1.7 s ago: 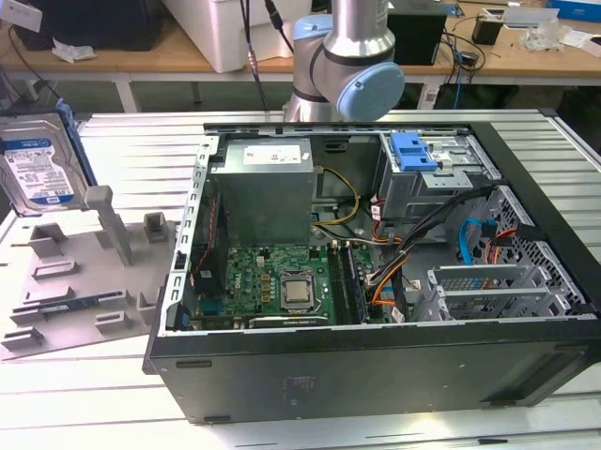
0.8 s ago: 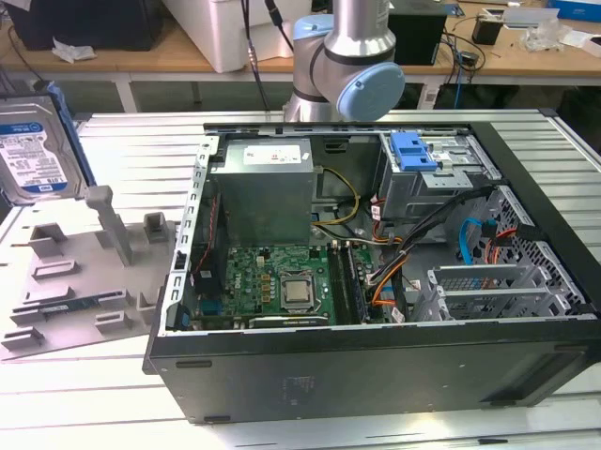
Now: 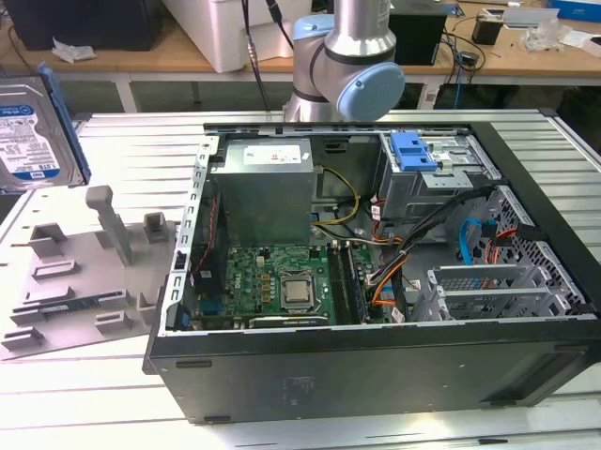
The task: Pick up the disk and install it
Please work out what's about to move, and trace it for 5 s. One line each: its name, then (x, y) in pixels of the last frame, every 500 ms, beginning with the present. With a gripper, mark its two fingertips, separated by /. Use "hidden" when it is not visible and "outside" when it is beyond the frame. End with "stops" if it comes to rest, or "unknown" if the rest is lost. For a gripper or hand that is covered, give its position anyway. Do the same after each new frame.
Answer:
hard drive in blue caddy: (23, 134) (20, 128) (17, 122) (13, 116) (10, 110) (6, 100) (3, 89) (1, 83) stops

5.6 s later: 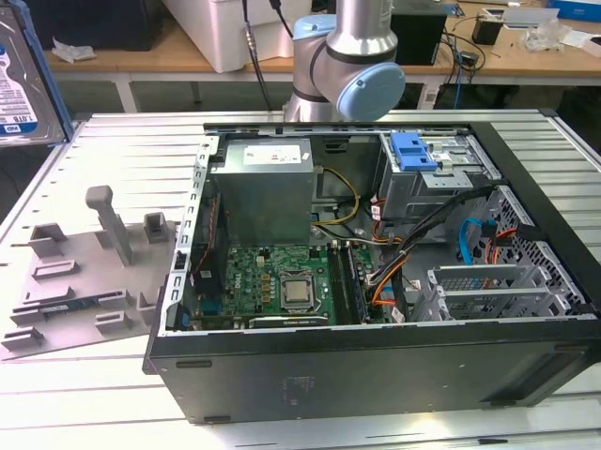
hard drive in blue caddy: (2, 79) (9, 78) (17, 78) (25, 78) (35, 77) (46, 77) (60, 76) (75, 74) (82, 73) (93, 73) (106, 74)
gripper: outside outside outside outside outside outside (12, 46)/(4, 55) (27, 44)/(20, 54) (38, 42)/(31, 53) (41, 43)/(34, 54) (54, 44)/(47, 55)

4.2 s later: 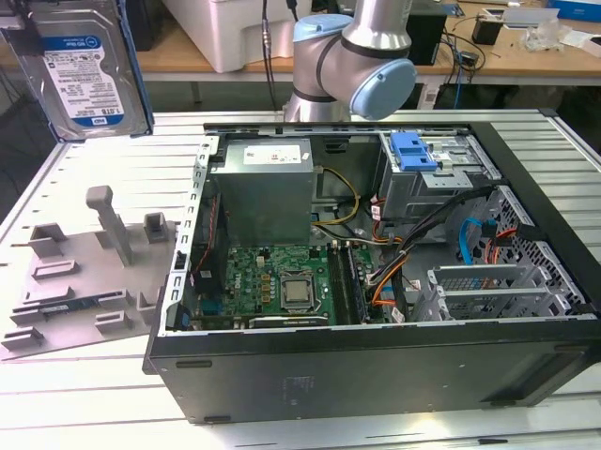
hard drive in blue caddy: (85, 72) (98, 73) (111, 74) (124, 75) (137, 76) (152, 78) (156, 82) (158, 88) (158, 95) stops
gripper: (39, 42)/(32, 53) (44, 43)/(37, 54) (61, 44)/(55, 56) (80, 45)/(74, 57) (98, 46)/(93, 58) (109, 46)/(105, 59) (115, 50)/(111, 62) (115, 59)/(111, 72) (115, 64)/(110, 78) stops

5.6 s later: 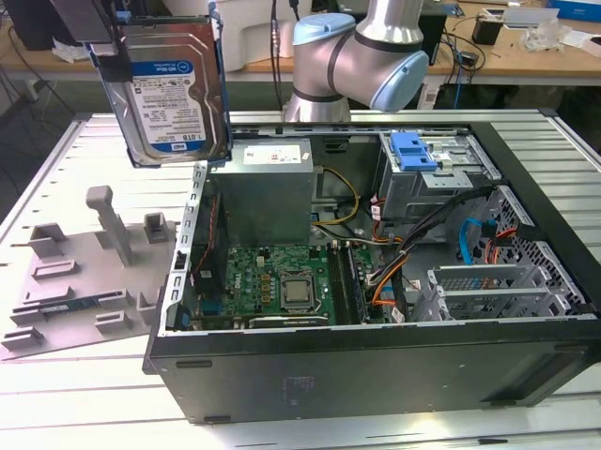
hard drive in blue caddy: (169, 96) (184, 97) (203, 99) (228, 99) (249, 99) (269, 100) (297, 100) (333, 102) (361, 104) (379, 105) (386, 108)
gripper: (129, 65)/(125, 79) (147, 67)/(144, 81) (161, 68)/(158, 82) (187, 68)/(186, 82) (210, 69)/(210, 83) (231, 70)/(231, 84) (249, 70)/(251, 85) (290, 72)/(295, 87) (324, 74)/(330, 88) (345, 75)/(352, 89) (354, 77)/(361, 92)

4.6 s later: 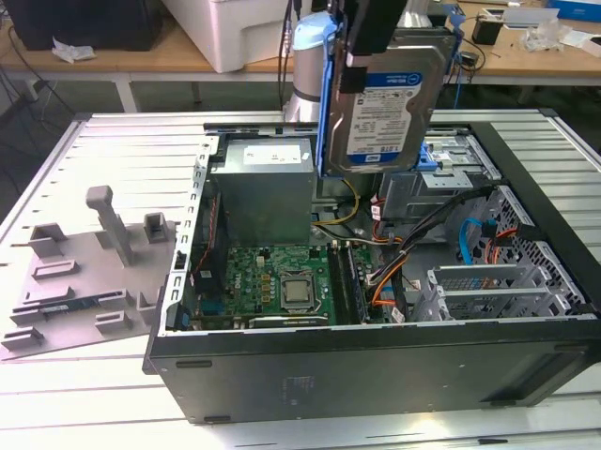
hard drive in blue caddy: (382, 105) (388, 109) (393, 112) (398, 116) (402, 123) (408, 133) (421, 140) (441, 146) (479, 147) (505, 150) (524, 152)
gripper: (348, 75)/(355, 90) (355, 78)/(363, 93) (359, 82)/(366, 98) (361, 86)/(368, 102) (364, 91)/(371, 107) (369, 100)/(375, 118) (373, 106)/(379, 124) (397, 110)/(405, 129) (436, 112)/(446, 131) (471, 114)/(483, 133) (492, 115)/(506, 135)

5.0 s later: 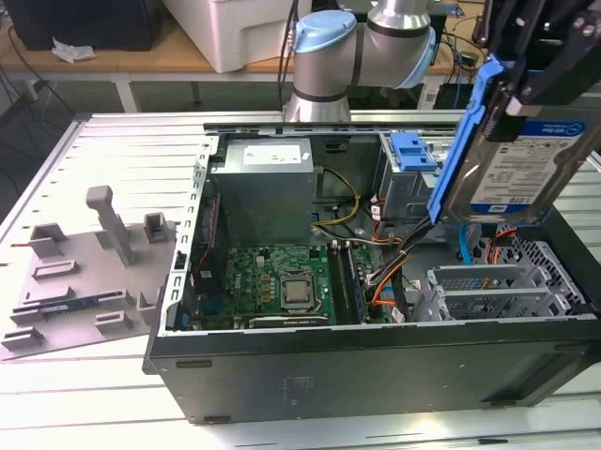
hard drive in blue caddy: (524, 152) (531, 153) (535, 156) (538, 160) (538, 164) (539, 168) (540, 172) (541, 176) (542, 181) (543, 184) (542, 186)
gripper: (492, 115)/(506, 135) (495, 115)/(509, 135) (497, 118)/(511, 137) (500, 123)/(514, 143) (500, 127)/(515, 148) (502, 133)/(516, 154) (504, 139)/(518, 161) (506, 143)/(521, 165) (506, 145)/(521, 167) stops

